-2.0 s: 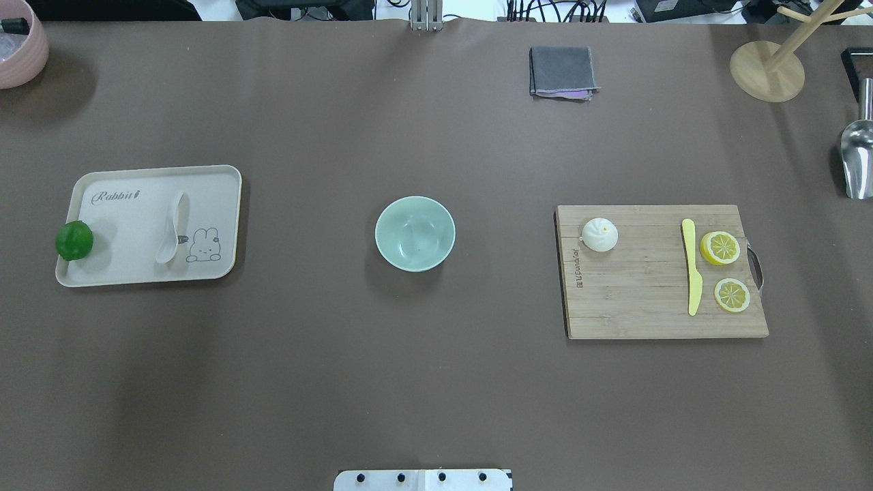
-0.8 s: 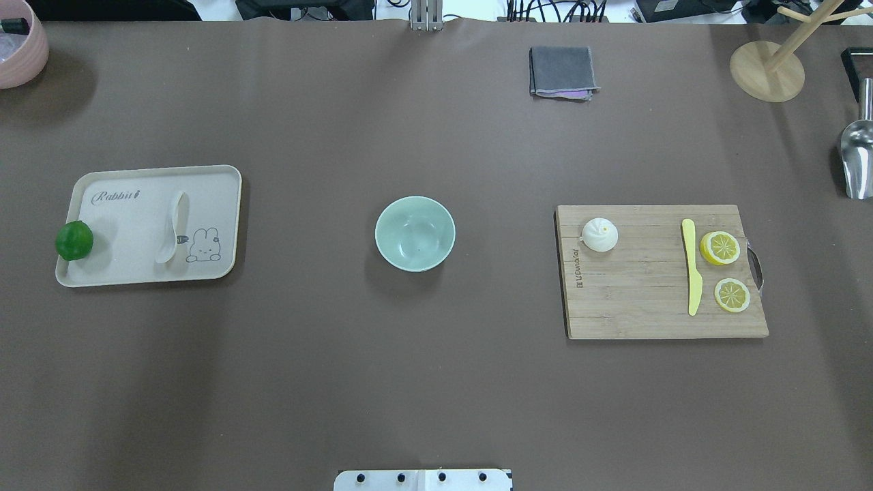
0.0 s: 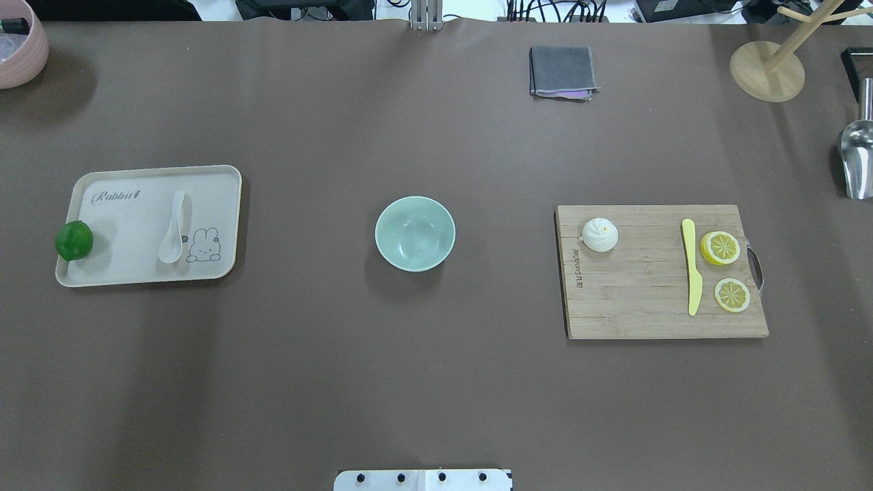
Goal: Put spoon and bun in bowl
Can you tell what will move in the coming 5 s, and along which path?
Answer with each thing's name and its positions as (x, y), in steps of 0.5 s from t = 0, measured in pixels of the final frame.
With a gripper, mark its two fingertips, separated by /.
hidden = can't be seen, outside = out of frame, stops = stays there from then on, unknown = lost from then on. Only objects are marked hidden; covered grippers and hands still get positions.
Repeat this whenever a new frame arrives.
white ceramic spoon: (172, 229) (172, 229) (172, 229) (172, 229) (172, 229) (172, 229) (172, 229) (172, 229) (178, 228) (237, 224) (368, 231)
robot's left gripper: outside outside outside outside outside (66, 192)/(114, 194) (136, 205)/(176, 206) (158, 216)/(190, 219) (176, 217)/(184, 218) (245, 196)/(253, 196) (370, 209)/(379, 209)
robot's right gripper: outside outside outside outside (852, 190)/outside (726, 200)/(776, 198) (676, 215)/(724, 213) (656, 216)/(704, 215) (653, 215)/(701, 213) (643, 208)/(691, 207) (617, 212)/(665, 212)

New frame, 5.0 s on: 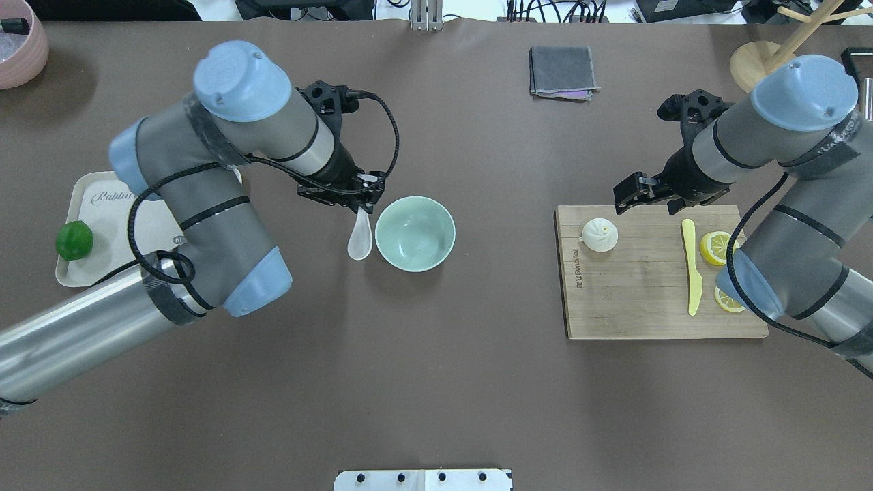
white ceramic spoon: (360, 230) (410, 233) (419, 228) stops
white steamed bun: (599, 235) (599, 235) (599, 235) (592, 231) (586, 228) (579, 224) (449, 224) (400, 236) (414, 247) (421, 248) (428, 248)
robot's left gripper: (360, 207)/(369, 207) (412, 213)/(421, 212) (413, 203)/(423, 203) (396, 196)/(435, 196) (390, 193)/(439, 192) (374, 172)/(424, 169) (257, 147)/(306, 147) (185, 129)/(233, 127) (147, 123)/(195, 121) (25, 128)/(73, 139) outside
robot's right gripper: (619, 211)/(667, 210) (598, 226)/(645, 225) (587, 229)/(633, 228) (583, 235)/(629, 233) (590, 241)/(617, 240) (567, 223)/(578, 222) (446, 227)/(455, 228) (394, 234)/(403, 236) (472, 213)/(518, 223) (644, 200)/(697, 200) (826, 188)/outside

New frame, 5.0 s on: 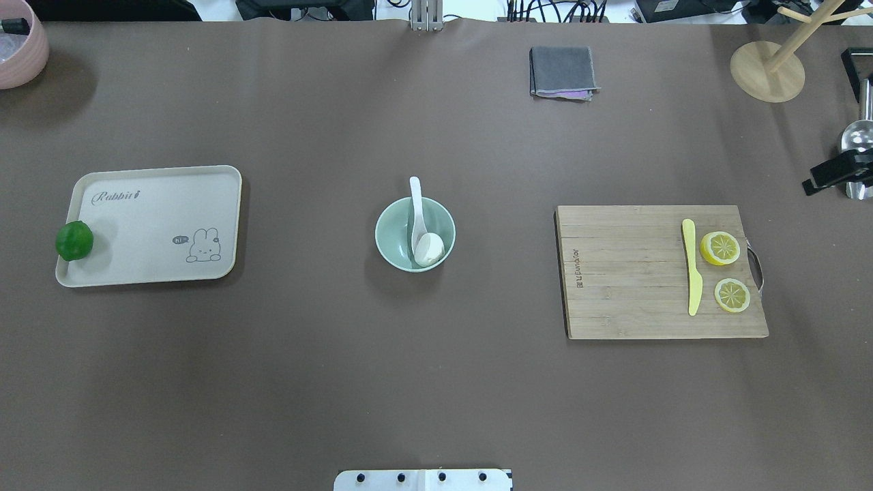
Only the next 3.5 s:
robot's right gripper: (811, 189)/(863, 181) outside outside outside outside outside outside outside

